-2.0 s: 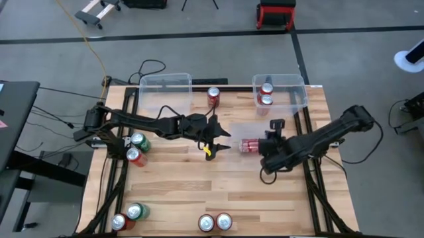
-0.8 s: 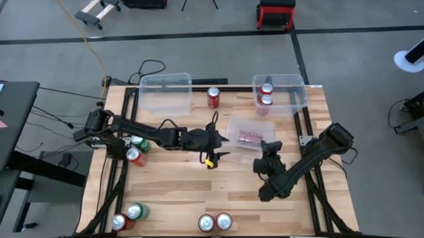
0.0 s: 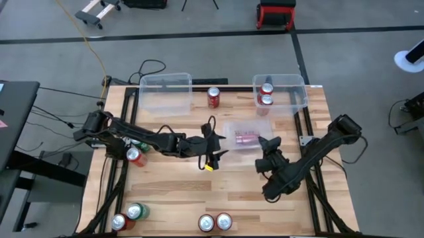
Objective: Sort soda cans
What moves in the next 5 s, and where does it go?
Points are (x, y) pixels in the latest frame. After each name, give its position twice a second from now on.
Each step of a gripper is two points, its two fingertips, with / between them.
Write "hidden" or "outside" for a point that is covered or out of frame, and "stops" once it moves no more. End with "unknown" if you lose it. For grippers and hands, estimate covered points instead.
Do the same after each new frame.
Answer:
red Coca-Cola can: (247, 138) (244, 129) (239, 141) (233, 177) (229, 204) (230, 205) (232, 198) (235, 191) stops
clear plastic bin: (248, 137) (246, 132) (243, 132) (241, 138) (244, 149) (250, 162) (250, 161) (253, 159) (249, 168) (247, 173) (248, 173)
robot's left gripper: (226, 137)/(228, 149) (223, 129)/(225, 133) (222, 135)/(223, 136) (222, 141)/(222, 143) (222, 139)/(223, 143) (225, 137)/(227, 142) (224, 141)/(225, 145) (220, 146)/(220, 150) (208, 160)/(208, 162) (217, 157)/(217, 158) (222, 151)/(222, 153)
robot's right gripper: (259, 139)/(259, 138) (256, 132)/(256, 131) (255, 135)/(255, 134) (253, 143)/(253, 142) (256, 147)/(256, 146) (264, 153)/(264, 151) (272, 152)/(273, 150) (271, 150)/(275, 145) (261, 158)/(266, 148) (265, 159)/(270, 149) (266, 181)/(265, 168)

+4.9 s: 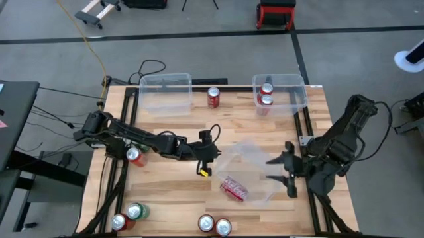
red Coca-Cola can: (235, 188) (235, 188) (235, 189) (235, 189) (236, 187) (236, 187) (237, 186) (236, 185) (235, 186) (236, 188) (246, 183)
clear plastic bin: (247, 173) (250, 173) (256, 165) (260, 153) stops
robot's left gripper: (221, 152)/(221, 153) (226, 150)/(226, 151) (224, 149)/(224, 150) (212, 168)/(211, 169) (213, 171)/(213, 172) (218, 170)/(218, 171) (221, 174)/(221, 175) stops
robot's right gripper: (266, 177)/(266, 164) (263, 172)/(263, 163) (265, 150)/(267, 145) (261, 179)/(262, 170) (252, 208)/(255, 197) (246, 202)/(251, 191) (241, 203)/(249, 188) (234, 198)/(242, 182) (234, 194)/(241, 180) (236, 196)/(241, 183) (250, 192)/(254, 178)

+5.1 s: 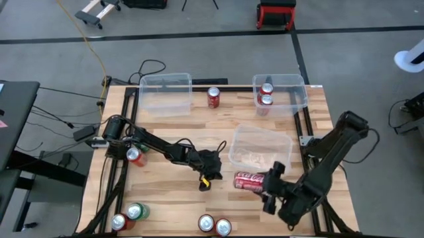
red Coca-Cola can: (249, 182) (258, 153) hidden (260, 158) (261, 156) (261, 150) hidden (264, 153) (254, 153) (247, 149) (243, 147)
robot's right gripper: (252, 190)/(256, 175) (266, 160)/(272, 146) (270, 158)/(276, 146) (267, 168)/(272, 156) (265, 166)/(271, 155) (265, 164)/(272, 151) (266, 158)/(274, 145) (273, 156)/(274, 155) (266, 158)/(266, 158) (255, 153)/(255, 153) (254, 148)/(254, 148)

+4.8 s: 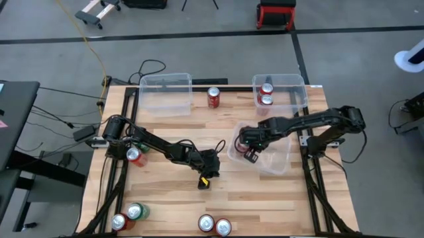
green soda can: (138, 212) (138, 212) (138, 212) (138, 212) (138, 212) (138, 212) (138, 212) (141, 209) (141, 208) (133, 204) (129, 200)
robot's left gripper: (219, 175)/(219, 176) (220, 170)/(219, 171) (216, 157)/(216, 158) (183, 158)/(183, 160) (156, 184)/(157, 191) (125, 199)/(128, 206) (126, 202)/(130, 208) (131, 205)/(134, 212) (146, 190)/(149, 197) (144, 184)/(148, 190) (134, 185)/(140, 192)
robot's right gripper: (253, 148)/(253, 148) (257, 140)/(257, 140) (262, 147)/(264, 143) (258, 155)/(262, 149) (255, 156)/(261, 148) (257, 161)/(262, 152) (257, 155)/(263, 147) (257, 156)/(263, 148) (257, 157)/(263, 149) stops

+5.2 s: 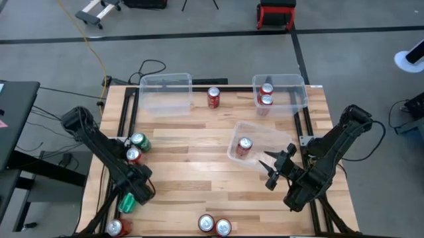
green soda can: (129, 201) (130, 201) (132, 201) (133, 201) (134, 203) (144, 191) (155, 179) (165, 167) (174, 154) (183, 142) (180, 112)
robot's left gripper: (130, 185)/(138, 194) (135, 183)/(144, 194) (143, 174)/(152, 184) (138, 183)/(148, 194) (133, 194)/(144, 203) (136, 194)/(146, 201) (159, 169)/(169, 176) (165, 156)/(174, 164) (169, 147)/(178, 156) (187, 140)/(194, 151) (176, 104)/(187, 114)
robot's right gripper: (259, 161)/(264, 151) (258, 161)/(264, 152) (258, 160)/(264, 151) (259, 161)/(264, 152) (259, 161)/(265, 152) (259, 162)/(265, 152) (259, 162)/(265, 153) (259, 162)/(265, 153) (259, 162)/(265, 153) (244, 150)/(250, 141) (224, 139)/(227, 130)

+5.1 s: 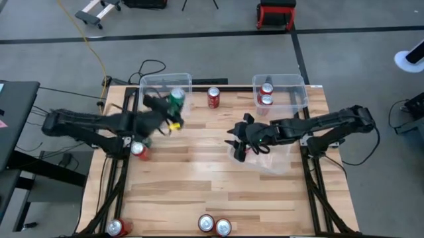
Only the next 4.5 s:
green soda can: (176, 101) (188, 97) (197, 129) (199, 141) (201, 142) (202, 147) stops
robot's left gripper: (171, 94)/(183, 103) (186, 91)/(194, 100) (196, 121)/(202, 132) (198, 134)/(204, 144) (198, 138)/(205, 148) (198, 143)/(204, 155) (183, 133)/(190, 144) (146, 127)/(158, 132) (131, 130)/(145, 136) (132, 127)/(146, 132)
robot's right gripper: (224, 140)/(227, 131) (225, 130)/(227, 120) (221, 124)/(223, 115) (220, 134)/(220, 125) (220, 139)/(221, 130) (221, 139)/(221, 129) (221, 140)/(221, 131) stops

